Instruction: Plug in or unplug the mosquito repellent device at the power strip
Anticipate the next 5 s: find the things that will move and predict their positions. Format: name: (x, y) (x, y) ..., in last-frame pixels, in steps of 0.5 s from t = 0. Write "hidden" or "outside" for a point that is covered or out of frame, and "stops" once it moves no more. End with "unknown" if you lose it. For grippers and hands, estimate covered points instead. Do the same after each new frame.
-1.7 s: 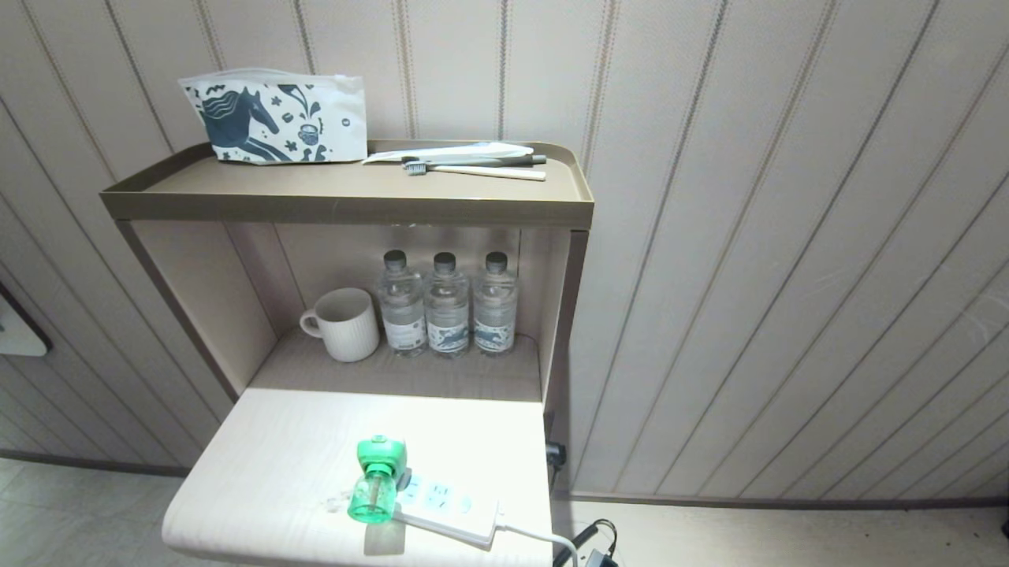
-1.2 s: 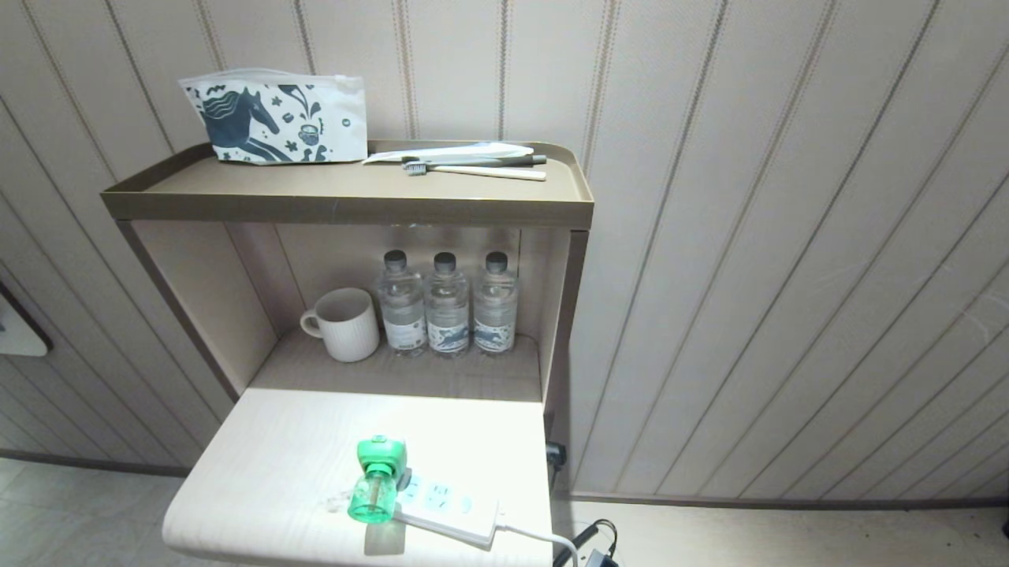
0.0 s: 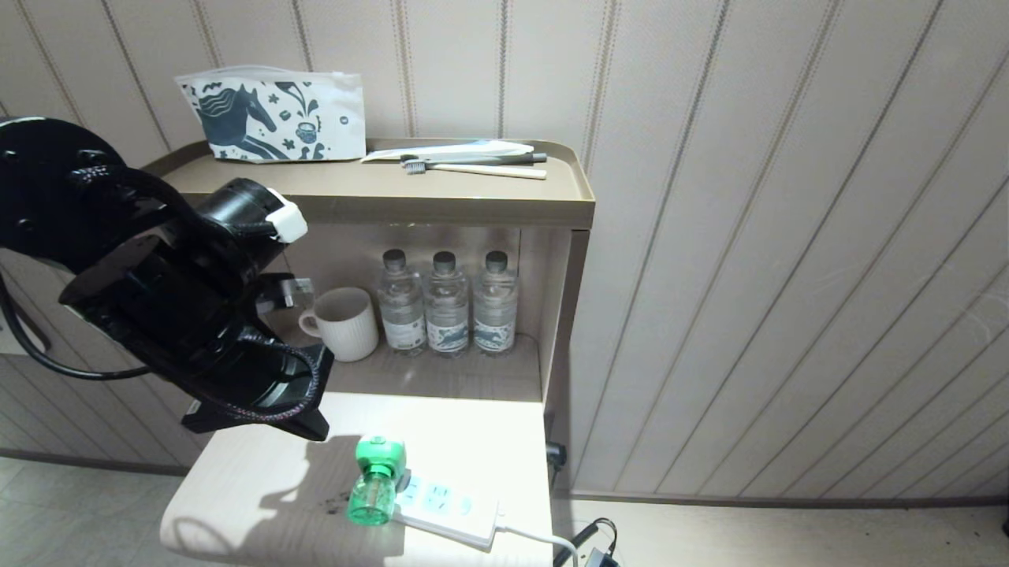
robot's left gripper: (306, 427) (339, 428) (368, 442) (367, 455) (360, 460) (370, 466) (372, 468) (377, 464) (379, 464) stops
robot's right gripper: outside outside outside outside outside outside outside outside outside outside (719, 429)

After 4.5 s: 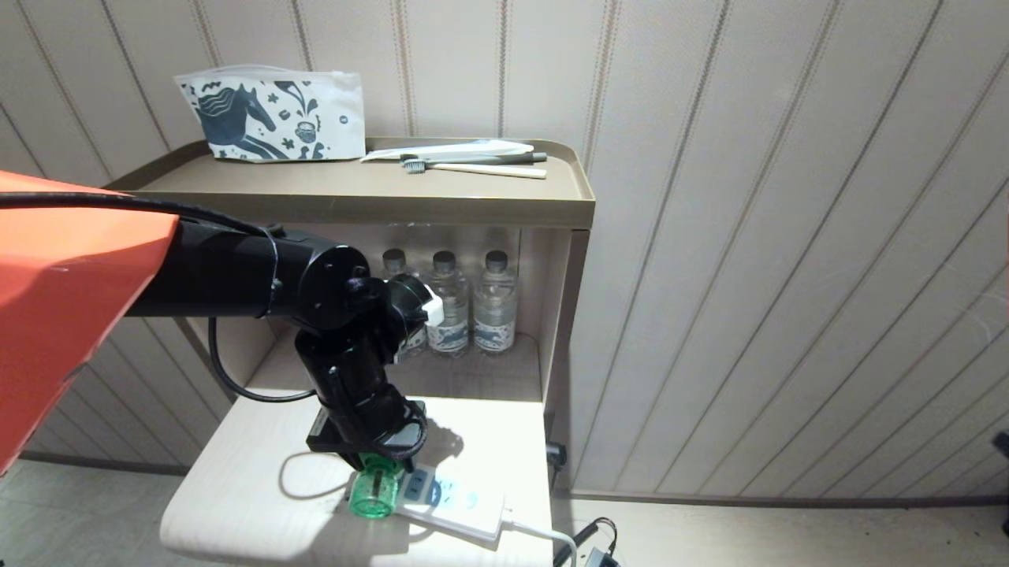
green and white mosquito repellent device: (378, 474) (382, 480) (385, 483) (387, 481) (388, 480) (389, 478) (392, 469) (395, 462) (392, 467) (384, 465) (374, 450)
robot's left gripper: (381, 460) (386, 466) (387, 471) (390, 471) (391, 468) (394, 468) (393, 464) (395, 445) (392, 454) (386, 461) (378, 443)
robot's right gripper: outside (703, 431) (568, 485) (527, 520) (501, 508) (471, 517) (469, 525) (482, 539) (480, 539) (481, 538) (482, 530)

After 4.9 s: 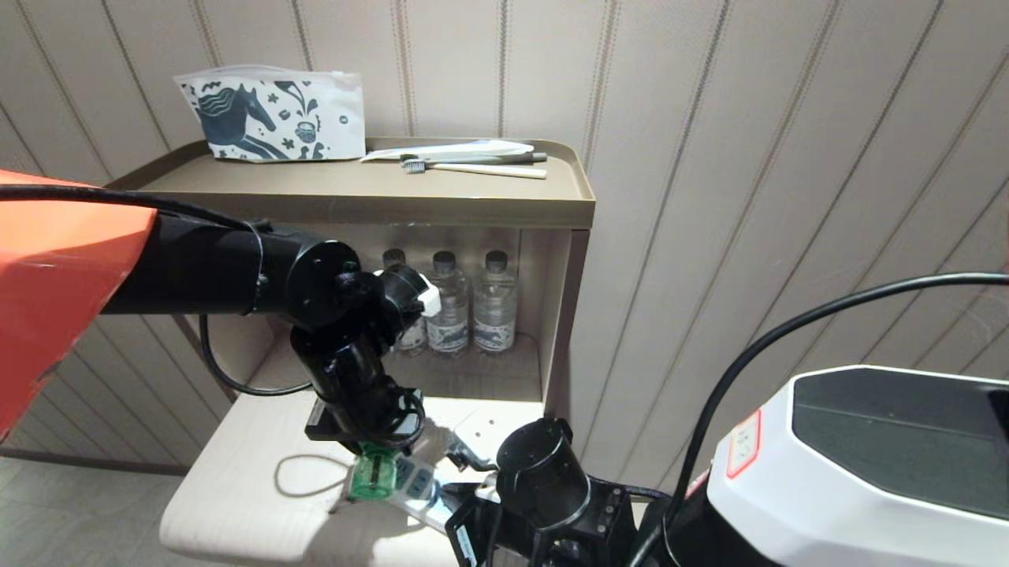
green and white mosquito repellent device: (378, 457) (361, 432) (321, 412) (206, 413) (57, 451) (42, 492) (94, 416) (144, 368) (162, 357) (166, 342) (170, 349)
robot's left gripper: (379, 444) (378, 429) (326, 385) (219, 394) (26, 437) (30, 486) (73, 389) (138, 368) (166, 361) (163, 342) (169, 354)
robot's right gripper: (482, 532) (486, 527) (486, 509) (481, 462) (573, 402) (843, 404) outside outside outside outside outside

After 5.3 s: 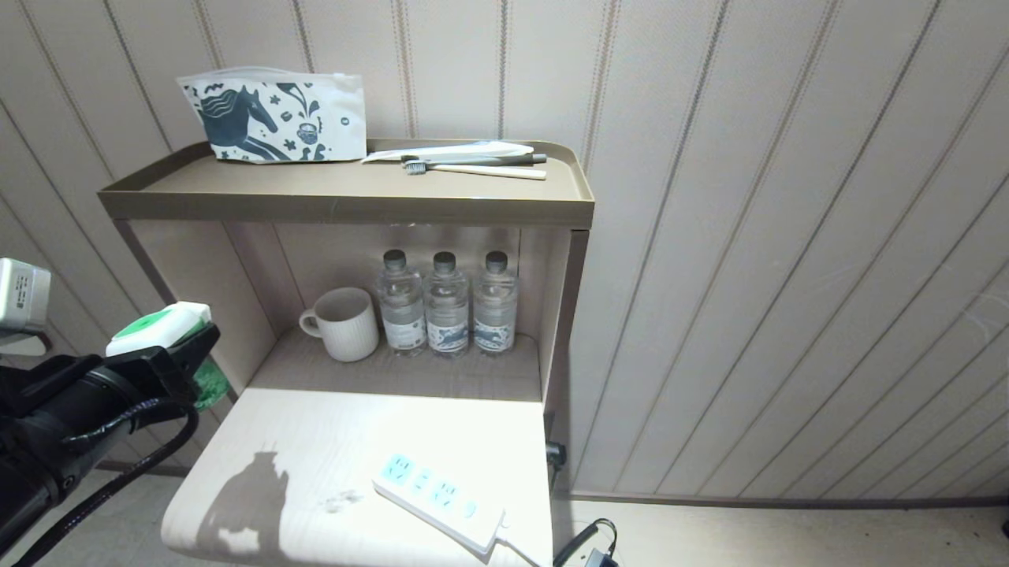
green and white mosquito repellent device: (173, 354) (175, 358) (177, 348) (179, 342) (198, 347) (202, 344) (203, 342) (207, 347) stops
white power strip: (438, 502) (436, 491) (430, 457) (426, 431) stops
robot's left gripper: (169, 355) (172, 361) (173, 351) (174, 345) (194, 346) (199, 344) (202, 341) (203, 342) (165, 319) (24, 279) outside

